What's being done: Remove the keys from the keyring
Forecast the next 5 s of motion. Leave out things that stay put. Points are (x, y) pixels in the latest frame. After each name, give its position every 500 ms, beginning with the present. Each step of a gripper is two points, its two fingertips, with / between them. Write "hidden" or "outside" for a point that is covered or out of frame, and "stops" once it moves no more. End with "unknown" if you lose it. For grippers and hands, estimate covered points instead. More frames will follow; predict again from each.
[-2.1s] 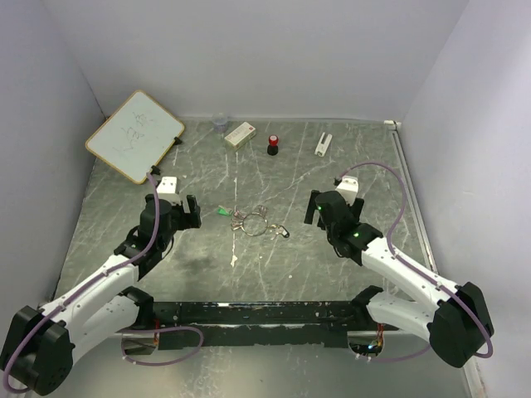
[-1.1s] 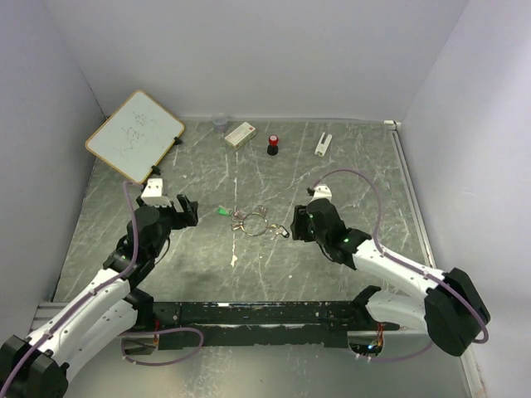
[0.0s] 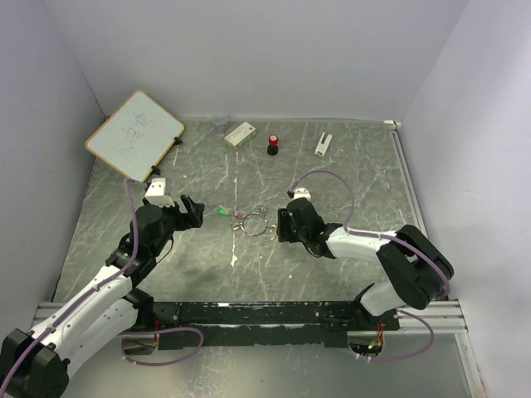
large metal keyring with clips: (252, 223) (252, 223) (252, 223) (254, 221) (260, 216) (254, 213) (245, 208) (244, 209) (244, 210) (244, 201) (241, 186)
key with green tag: (224, 211) (224, 211) (224, 211) (225, 212) (232, 215) hidden hidden (239, 230) (241, 232) hidden (243, 211)
key with black tag: hidden hidden hidden hidden hidden hidden hidden (251, 211) (250, 213) (249, 208) (248, 195)
robot's left gripper: (179, 205)/(203, 205) (180, 205)/(203, 205) (179, 205)/(202, 204) (180, 206)/(203, 205) (179, 205)/(203, 204) (196, 194)/(218, 198) (220, 185)/(231, 196) (230, 193)/(237, 204) (236, 199)/(241, 208) (241, 203)/(241, 203) (237, 180)/(237, 180)
robot's right gripper: (278, 231)/(290, 229) (269, 224)/(281, 222) (264, 225)/(275, 222) (270, 230)/(277, 229) (271, 230)/(272, 230) (252, 200)/(253, 199) (251, 201)/(252, 200) (250, 201)/(251, 200) (247, 201)/(249, 200) (247, 198)/(248, 198) (247, 192)/(251, 190)

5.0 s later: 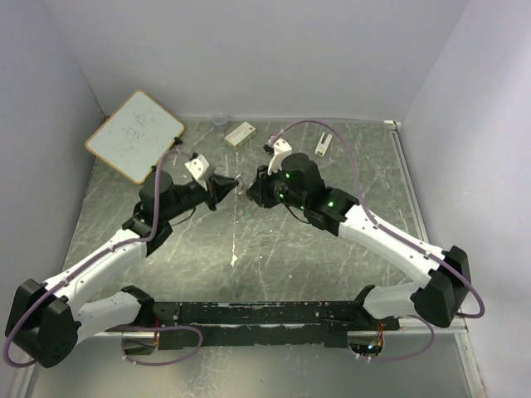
large metal keyring with clips: (241, 186) (235, 170) (230, 175) (230, 177) (230, 177) (230, 177) (231, 177) (231, 177) (237, 179) (251, 182) (249, 185)
key with green tag: (243, 211) hidden (227, 190) hidden hidden hidden (233, 201) hidden hidden (250, 211) (253, 202)
key with black tag: (248, 195) (238, 181) (233, 188) (233, 191) (233, 191) (234, 191) (235, 190) (236, 188) (237, 184) hidden hidden
robot's left gripper: (237, 181)/(237, 181) (228, 167)/(228, 167) (226, 172)/(226, 172) (227, 173)/(227, 173) (226, 173)/(226, 173) (226, 173)/(226, 173) (227, 173)/(227, 173) (226, 173)/(226, 173) (225, 172)/(228, 174) (219, 169)/(232, 180) (230, 163)/(242, 178)
robot's right gripper: (247, 192)/(251, 190) (259, 191)/(267, 188) (245, 203)/(249, 199) (228, 202)/(235, 195) (231, 191)/(242, 183) (228, 188)/(239, 180) (229, 185)/(237, 179) (234, 185)/(235, 184) (232, 173)/(234, 172) (255, 175)/(256, 174) (252, 178)/(253, 177)

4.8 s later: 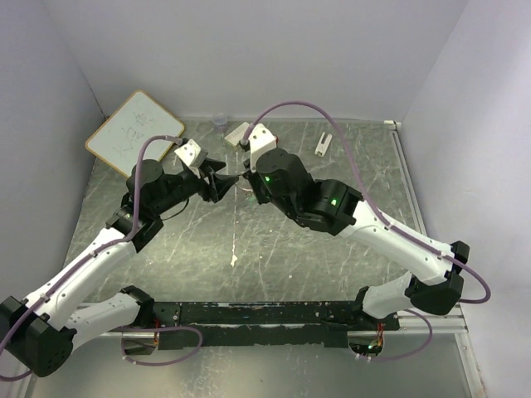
large metal keyring with clips: (247, 183) (251, 185) (249, 178) (238, 170) (232, 172) (234, 160) (238, 161) (239, 165) (240, 167) (239, 168) (233, 161)
key with green tag: (251, 199) (256, 207) (256, 209) (243, 203) (235, 203) (236, 190) (243, 194) (239, 191) (241, 199) (238, 197) (236, 196)
key with black tag: hidden hidden hidden (259, 177) (251, 174) (245, 169) (253, 171) (252, 177) (252, 180) (257, 180) (260, 175)
robot's left gripper: (226, 165)/(239, 177) (240, 171)/(247, 183) (242, 177)/(242, 177) (228, 169)/(228, 169) (216, 166)/(216, 166) (223, 155)/(223, 155) (228, 161)/(228, 161) (229, 165)/(229, 165) (230, 168)/(230, 168) (229, 168)/(229, 168) (223, 162)/(223, 162)
robot's right gripper: (252, 177)/(253, 176) (251, 174)/(253, 173) (260, 169)/(262, 168) (265, 174)/(267, 173) (263, 187)/(284, 180) (270, 183)/(297, 175) (261, 188)/(283, 178) (251, 187)/(275, 173) (246, 183)/(270, 170) (253, 178)/(263, 173) (260, 177)/(261, 176)

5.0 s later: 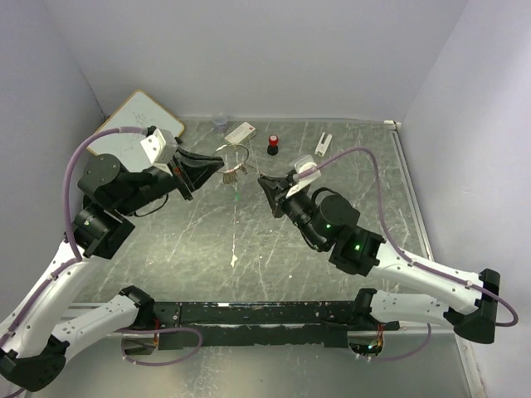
large metal keyring with clips: (232, 161) (245, 184) (256, 187) (267, 193) (258, 204) (248, 197) stops
key with green tag: (236, 196) (224, 209) (239, 206) hidden (248, 228) (235, 218) (244, 222) (248, 227) hidden hidden hidden
robot's left gripper: (222, 160)/(222, 160) (213, 157)/(220, 163) (220, 160)/(228, 168) (232, 175)/(242, 193) (238, 179)/(244, 196) (242, 177)/(249, 196) (257, 185)/(263, 204) (256, 176)/(267, 194) (258, 178)/(267, 192) (256, 176)/(265, 188) (257, 176)/(263, 185)
robot's right gripper: (260, 177)/(262, 176) (262, 166)/(264, 165) (266, 176)/(268, 175) (267, 177)/(268, 176) (265, 178)/(267, 177) (261, 178)/(263, 177) (260, 177)/(262, 176) (258, 177)/(260, 176) stops

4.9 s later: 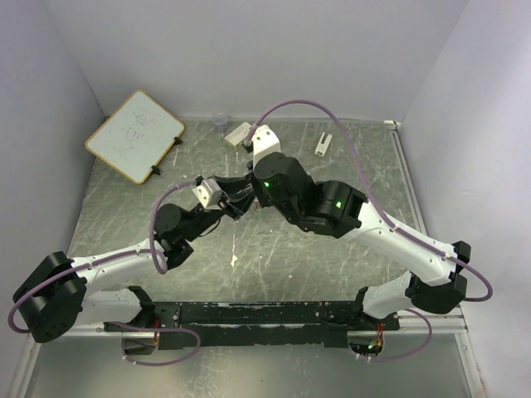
large metal keyring with clips: (252, 197) (248, 200) (247, 201) (248, 201) (246, 206) (248, 211) (248, 222) (250, 234) (252, 235) (253, 218) (249, 195)
key with green tag: hidden (248, 224) hidden hidden hidden hidden hidden hidden hidden hidden (246, 211)
robot's left gripper: (257, 176)/(263, 185) (257, 177)/(262, 183) (259, 180)/(259, 180) (257, 180)/(257, 180) (259, 192)/(259, 192) (262, 201)/(262, 201) (261, 214)/(261, 214) (261, 232)/(261, 232) (258, 229)/(258, 229) (263, 210)/(263, 210) (256, 179)/(256, 179)
robot's right gripper: (256, 179)/(258, 178) (256, 179)/(257, 178) (256, 178)/(258, 177) (260, 178)/(261, 177) (264, 184)/(266, 183) (267, 191)/(269, 189) (263, 204)/(264, 202) (243, 223)/(243, 221) (246, 193)/(247, 192) (294, 165)/(296, 165) (299, 201)/(301, 201)

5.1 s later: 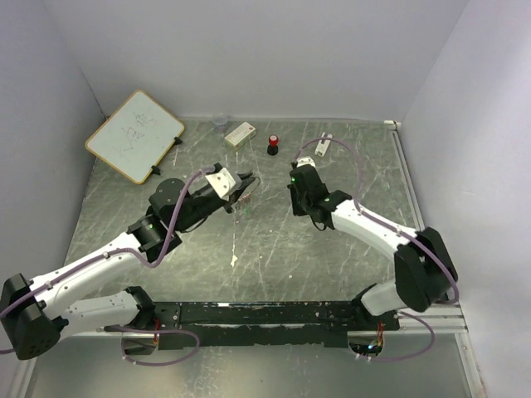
large metal keyring with clips: (248, 189) (245, 186) (247, 182) (246, 179) (246, 177) (250, 179) (249, 178) (249, 177) (250, 173) (250, 170) (254, 172)
key with green tag: (246, 211) (243, 211) (250, 208) (245, 204) (242, 200) (251, 202) (250, 201) (251, 200) hidden hidden (265, 183)
robot's left gripper: (254, 176)/(254, 176) (250, 172)/(250, 172) (253, 167)/(253, 167) (253, 163)/(253, 163) (254, 163)/(254, 163) (254, 163)/(254, 163) (254, 162)/(254, 162) (255, 161)/(255, 161) (259, 160)/(259, 160) (251, 151)/(254, 153) (245, 149)/(254, 155)
robot's right gripper: (296, 205)/(298, 204) (284, 207)/(299, 205) (279, 197)/(294, 192) (252, 218)/(265, 205) (246, 208)/(261, 195) (241, 202)/(256, 190) (240, 201)/(255, 190) (244, 196)/(249, 193) (253, 192)/(255, 191) (257, 187)/(258, 186) (263, 186)/(264, 185)

